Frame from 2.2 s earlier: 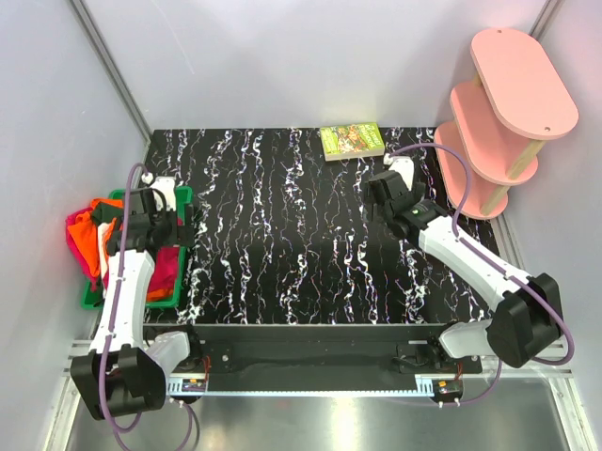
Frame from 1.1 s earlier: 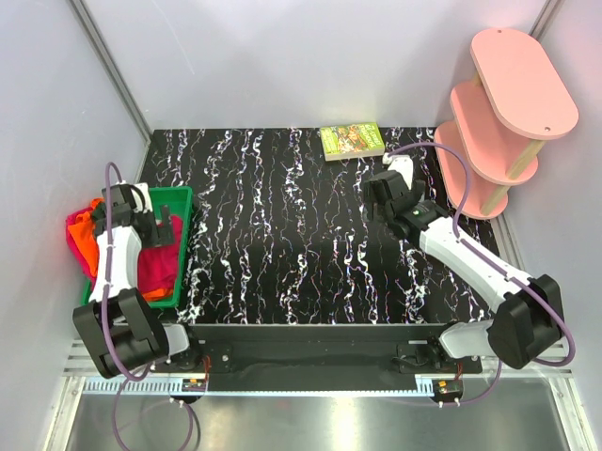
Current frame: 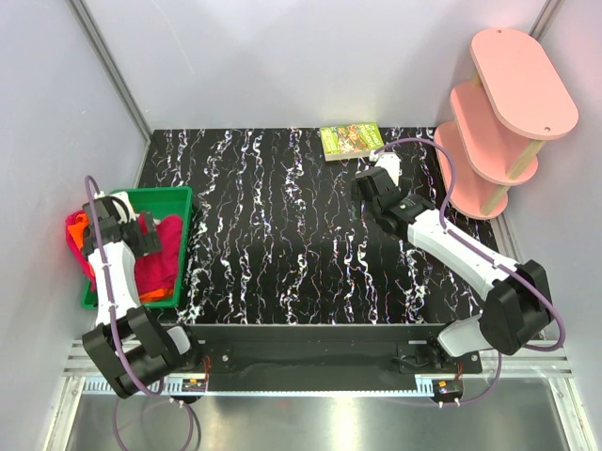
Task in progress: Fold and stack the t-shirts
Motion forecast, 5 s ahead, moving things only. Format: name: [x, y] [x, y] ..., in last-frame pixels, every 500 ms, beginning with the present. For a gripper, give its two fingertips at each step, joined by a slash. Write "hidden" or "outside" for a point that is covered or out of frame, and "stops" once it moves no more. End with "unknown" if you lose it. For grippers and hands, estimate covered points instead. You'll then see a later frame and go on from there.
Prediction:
crimson t-shirt: [157, 256] [157, 230] [178, 211] [298, 225] [307, 260] [308, 262] [308, 262] [308, 262] [313, 244] [320, 191] [288, 209]
left gripper: [156, 250]/[147, 213] [164, 209]/[159, 188] [186, 179]/[186, 172] [276, 203]/[279, 196] [252, 207]/[261, 173] [225, 224]/[231, 186] [220, 227]/[224, 190] stops
right gripper: [357, 216]/[354, 182] [358, 216]/[355, 182] [360, 216]/[358, 181] [372, 212]/[370, 176] [373, 215]/[372, 178] [343, 238]/[334, 204] [344, 259]/[331, 222] [341, 263]/[331, 230] [341, 233]/[338, 226] [319, 153]/[318, 145] [277, 145]/[275, 137]

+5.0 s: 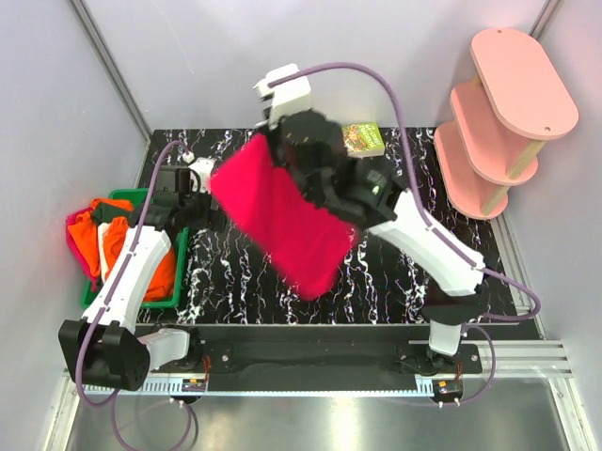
crimson t-shirt: [286, 212] [304, 180] [433, 126] [325, 184] [318, 177] [308, 196] [304, 206] [302, 219] [308, 228] [314, 236] [322, 247]
left gripper: [218, 229]/[221, 192] [219, 229]/[222, 191] [219, 229]/[222, 191] [220, 227]/[222, 189] [222, 221]/[225, 183] [229, 216]/[232, 177] [235, 215]/[239, 176] [254, 218]/[260, 181] [268, 212]/[275, 178] [276, 208]/[281, 177] [275, 202]/[281, 175]
right gripper: [270, 147]/[268, 138] [343, 131]/[341, 123] [360, 125]/[358, 117] [326, 145]/[325, 138] [320, 152]/[319, 145] [308, 163]/[307, 155] [307, 183]/[305, 175] [315, 203]/[313, 196] [332, 218]/[329, 211] [345, 232]/[342, 225] [348, 232]/[345, 225]

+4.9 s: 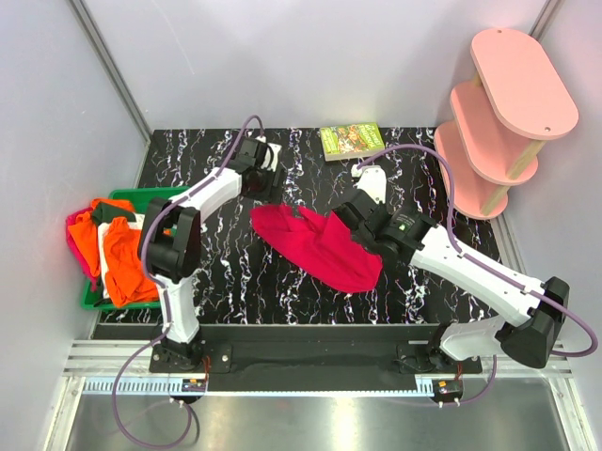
crimson t-shirt: [322, 247] [322, 247] [322, 247] [301, 212] [250, 208] [246, 210] [247, 211] [249, 212] [250, 212] [257, 208] [273, 195]
left gripper: [277, 201]/[282, 172] [268, 207]/[275, 185] [265, 208]/[268, 202] [244, 145]/[246, 138] [219, 182]/[221, 176] [213, 186]/[215, 179] [209, 190]/[211, 183] [207, 192]/[209, 185] [206, 193]/[208, 186] [196, 186]/[198, 179] [173, 165]/[174, 158]
right gripper: [348, 232]/[345, 225] [348, 232]/[345, 225] [348, 232]/[345, 225] [343, 230]/[340, 223] [310, 212]/[307, 206] [310, 207]/[301, 183] [302, 205]/[296, 185] [305, 208]/[301, 192] [311, 211]/[308, 201] [330, 205]/[328, 198] [369, 183]/[370, 176]

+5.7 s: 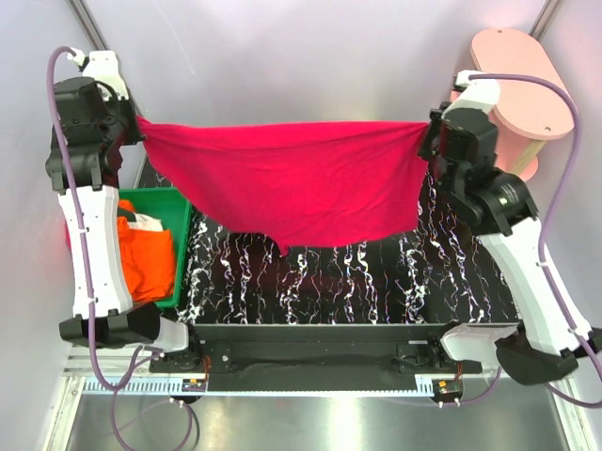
crimson t-shirt: [293, 178] [287, 150] [295, 131] [293, 152] [290, 179] [295, 161] [303, 120] [300, 177] [305, 223] [307, 230] [309, 237]
left gripper: [142, 138]/[141, 131] [161, 106]/[160, 99] [172, 104]/[172, 97] [152, 133]/[151, 123] [138, 150]/[137, 139] [176, 121]/[176, 114] [197, 105]/[197, 99] [204, 187]/[206, 181] [202, 222]/[204, 215] [204, 240]/[213, 222] [206, 258]/[222, 228]
right gripper: [421, 154]/[424, 146] [415, 116]/[418, 109] [416, 109]/[419, 102] [443, 127]/[446, 118] [461, 132]/[465, 122] [420, 112]/[422, 105] [416, 102]/[419, 96] [410, 186]/[412, 179] [415, 217]/[417, 209] [413, 225]/[420, 207] [411, 233]/[423, 205]

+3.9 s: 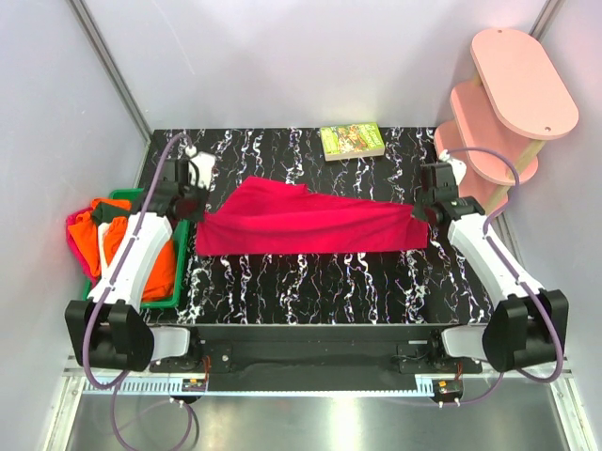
crimson t-shirt: [305, 223] [307, 230] [309, 237] [309, 240] [309, 240] [309, 238] [309, 233] [313, 224] [320, 219] stops
left gripper: [201, 220]/[203, 214] [204, 238]/[212, 221] [206, 256]/[221, 227] [214, 248]/[227, 223] [227, 219]/[232, 209] [232, 210]/[235, 205] [232, 202]/[235, 197] [228, 188]/[233, 179] [228, 180]/[237, 159] [241, 182]/[248, 161] [245, 201]/[249, 195]
right gripper: [415, 216]/[417, 210] [413, 224]/[420, 207] [411, 232]/[423, 205] [405, 228]/[414, 205] [397, 215]/[395, 206] [389, 207]/[384, 203] [382, 197]/[377, 193] [383, 185]/[378, 181] [390, 179]/[384, 175] [387, 186]/[379, 182] [384, 200]/[376, 196]

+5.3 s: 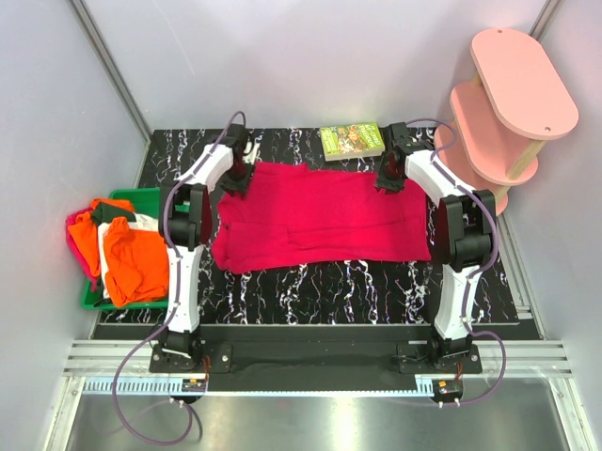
crimson t-shirt: [317, 216] [301, 211] stops
left gripper: [238, 195]/[242, 190] [224, 189]/[228, 181] [224, 185]/[230, 160] [213, 219]/[217, 183] [213, 221]/[212, 187] [212, 222]/[206, 192] [214, 227]/[208, 199] [217, 234]/[212, 208] [218, 237]/[214, 212] [218, 237]/[214, 212] [227, 233]/[224, 205]
right gripper: [386, 192]/[379, 188] [386, 190]/[379, 186] [387, 187]/[379, 173] [381, 200]/[386, 164] [389, 213]/[393, 177] [396, 226]/[401, 191] [391, 224]/[396, 190] [382, 217]/[386, 183] [374, 216]/[379, 181] [373, 223]/[380, 186] [373, 230]/[378, 192]

